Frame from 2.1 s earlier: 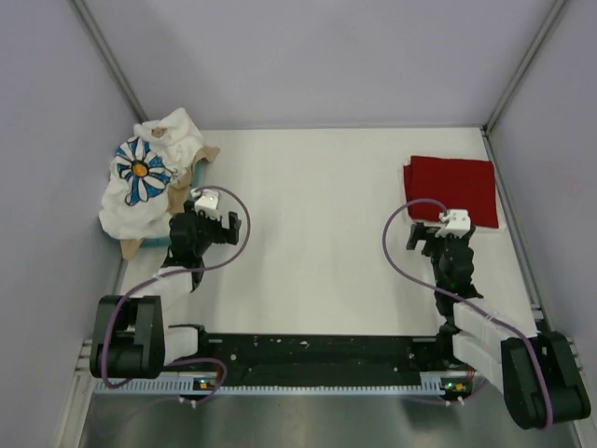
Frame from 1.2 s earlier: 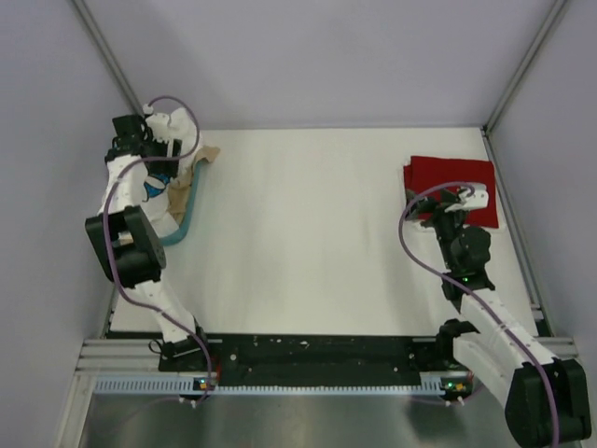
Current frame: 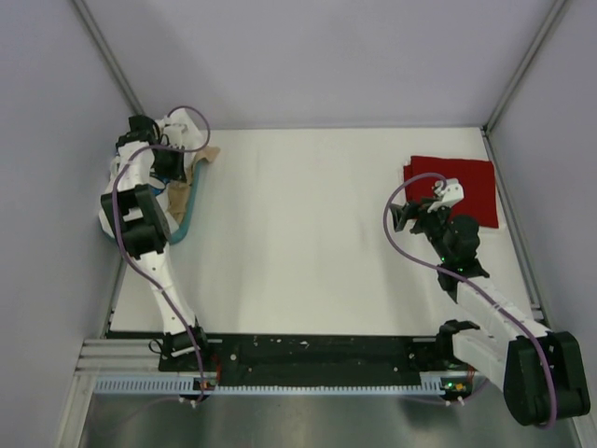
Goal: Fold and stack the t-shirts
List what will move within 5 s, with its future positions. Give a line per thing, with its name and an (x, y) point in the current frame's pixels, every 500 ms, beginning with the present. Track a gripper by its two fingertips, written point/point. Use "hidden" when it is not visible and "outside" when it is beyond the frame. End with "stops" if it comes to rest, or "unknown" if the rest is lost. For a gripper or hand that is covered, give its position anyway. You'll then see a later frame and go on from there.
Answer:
tan t-shirt: (172, 193) (173, 179) (140, 163) (194, 211) (235, 243) (250, 228) (347, 169) (352, 218) (338, 231) (338, 231) (335, 219)
white t-shirt with blue daisy print: (149, 177) (155, 173) (157, 186) (166, 187) stops
robot's left gripper: (185, 181)/(186, 181) (168, 158)/(168, 158) (43, 49)/(43, 49) (246, 138)/(246, 138) (287, 189)/(287, 189) (260, 161)/(273, 186) (224, 153)/(252, 180) (189, 151)/(221, 170) (209, 187)/(227, 200) (246, 254)/(258, 272) (263, 252)/(267, 259)
robot's right gripper: (392, 203)/(420, 198) (392, 200)/(421, 194) (391, 199)/(420, 192) (350, 201)/(371, 182) (283, 237)/(295, 214) (290, 179)/(290, 178) (368, 104)/(368, 104) (282, 203)/(285, 201) (306, 226)/(318, 216) (336, 250)/(351, 247) (343, 239)/(344, 238)

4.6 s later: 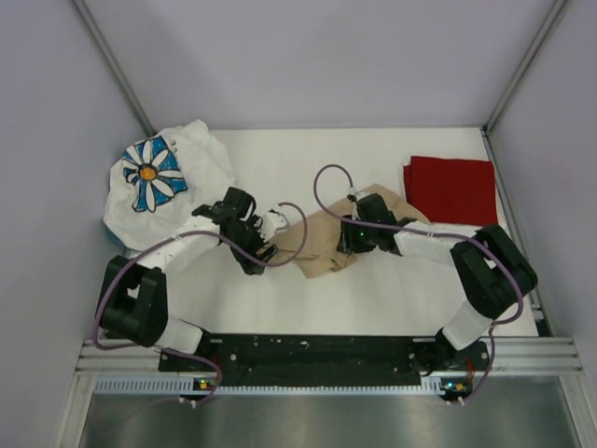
tan t-shirt: (338, 231) (334, 215) (315, 178) (301, 170) (314, 199) (306, 208) (294, 206) (294, 206) (294, 206) (298, 204) (309, 214)
robot's left gripper: (251, 253)/(262, 272) (264, 247)/(264, 247) (214, 137)/(214, 137) (189, 139)/(189, 139) (192, 133)/(192, 133) (232, 132)/(242, 144) (220, 160)/(233, 177) (208, 266)/(213, 285) (215, 275)/(218, 286) (218, 226)/(218, 226) (149, 186)/(149, 186)
robot's right gripper: (338, 249)/(347, 247) (345, 217)/(345, 217) (382, 118)/(382, 118) (415, 126)/(416, 125) (435, 142)/(435, 142) (391, 138)/(401, 139) (390, 181)/(407, 181) (373, 217)/(392, 216) (378, 212)/(379, 212) (389, 187)/(390, 187) (434, 158)/(434, 158)

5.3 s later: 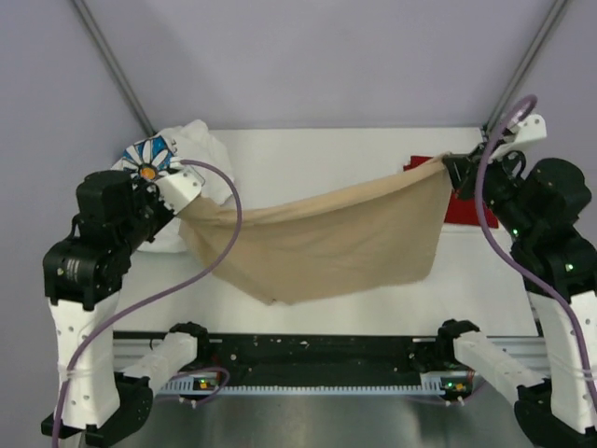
tan t-shirt: (322, 239) (314, 158) (320, 188) (316, 218) (314, 222) (314, 222) (316, 218) (321, 209) (324, 218) (325, 233) (319, 227)
robot's left gripper: (157, 201)/(157, 201) (170, 106)/(170, 106) (200, 198)/(201, 198) (215, 279)/(219, 293) (270, 320)/(258, 343) (263, 325)/(259, 331) (264, 272)/(264, 272) (248, 202)/(248, 202) (253, 219)/(253, 219) (227, 237)/(227, 237) (248, 205)/(248, 205)
robot's right gripper: (445, 154)/(445, 154) (446, 71)/(447, 71) (437, 184)/(438, 184) (416, 239)/(416, 239) (417, 238)/(418, 238) (419, 238)/(419, 238) (421, 236)/(421, 236) (419, 232)/(419, 232) (419, 268)/(419, 269) (427, 291)/(427, 291) (419, 255)/(419, 255)

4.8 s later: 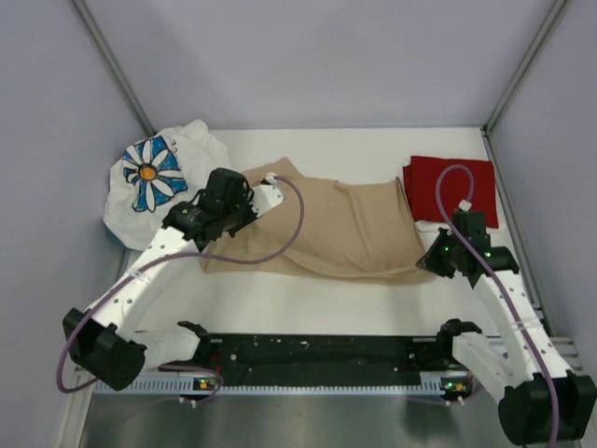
tan t-shirt: (319, 228) (319, 227) (319, 226) (319, 226) (319, 226) (319, 226) (315, 235) (320, 262) (323, 270) stops
robot's left gripper: (241, 215)/(241, 215) (246, 198)/(246, 198) (239, 204)/(240, 206) (220, 172)/(229, 182) (218, 233)/(225, 253) (220, 250)/(223, 261) (210, 264)/(210, 264) (213, 305)/(213, 307) (220, 267)/(223, 278) (218, 290)/(221, 296) (214, 299)/(217, 304)
robot's right gripper: (419, 263)/(420, 263) (421, 251)/(421, 251) (417, 245)/(422, 247) (427, 226)/(448, 237) (422, 268)/(436, 285) (425, 271)/(425, 272) (436, 263)/(436, 263) (447, 291)/(453, 298) (435, 260)/(447, 268) (404, 262)/(404, 262) (443, 255)/(444, 255)

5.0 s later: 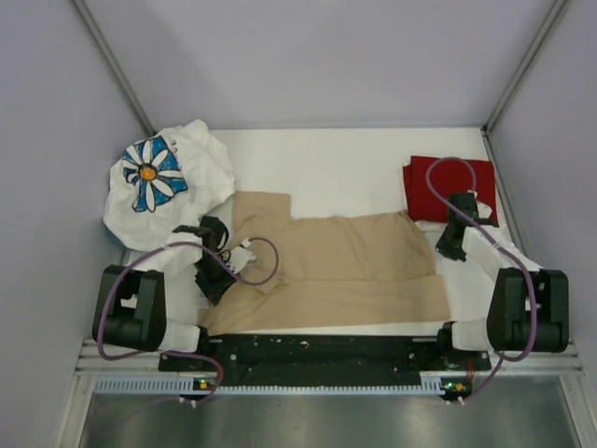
tan t-shirt: (323, 270) (318, 271) (304, 273) stops
robot's left gripper: (214, 300)/(217, 304) (208, 301)/(212, 307) (193, 307)/(198, 312) (192, 308)/(197, 313) (191, 300)/(200, 309) (202, 246)/(214, 264) (251, 283)/(253, 304) (247, 289)/(248, 294) (254, 266)/(254, 266) (256, 230)/(258, 243) (234, 175)/(240, 187)
robot's right gripper: (448, 255)/(448, 255) (407, 225)/(407, 225) (384, 219)/(384, 219) (411, 214)/(411, 214) (393, 224)/(397, 224) (371, 224)/(388, 223) (345, 242)/(358, 238) (348, 246)/(361, 243) (357, 252)/(373, 252) (374, 240)/(394, 242) (395, 210)/(407, 211)

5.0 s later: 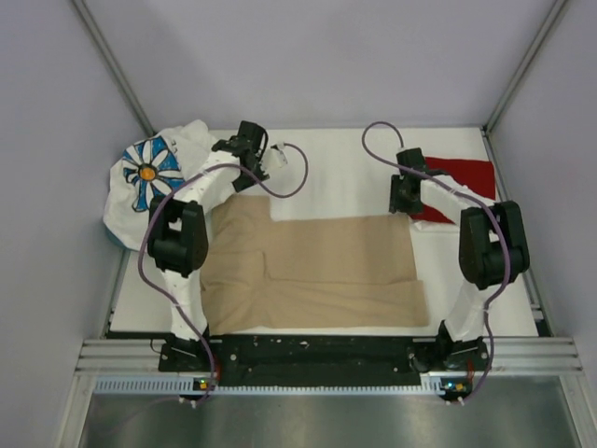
tan t-shirt: (304, 272) (304, 272) (304, 272) (304, 273) (304, 283) (303, 287) (303, 288) (303, 288) (303, 288) (303, 288) (304, 278)
robot's left gripper: (233, 175)/(239, 188) (257, 187)/(263, 205) (262, 203)/(262, 203) (256, 201)/(256, 201) (244, 266)/(244, 266) (263, 266)/(263, 278) (257, 251)/(261, 259) (257, 262)/(259, 267) (240, 262)/(240, 262) (209, 286)/(209, 286) (205, 214)/(205, 214)
robot's right gripper: (395, 211)/(407, 212) (397, 214)/(411, 214) (393, 214)/(403, 213) (400, 217)/(400, 217) (403, 246)/(403, 246) (400, 252)/(401, 252) (402, 253)/(402, 254) (402, 255)/(403, 255) (405, 263)/(405, 263) (416, 259)/(417, 259) (414, 213)/(414, 213)

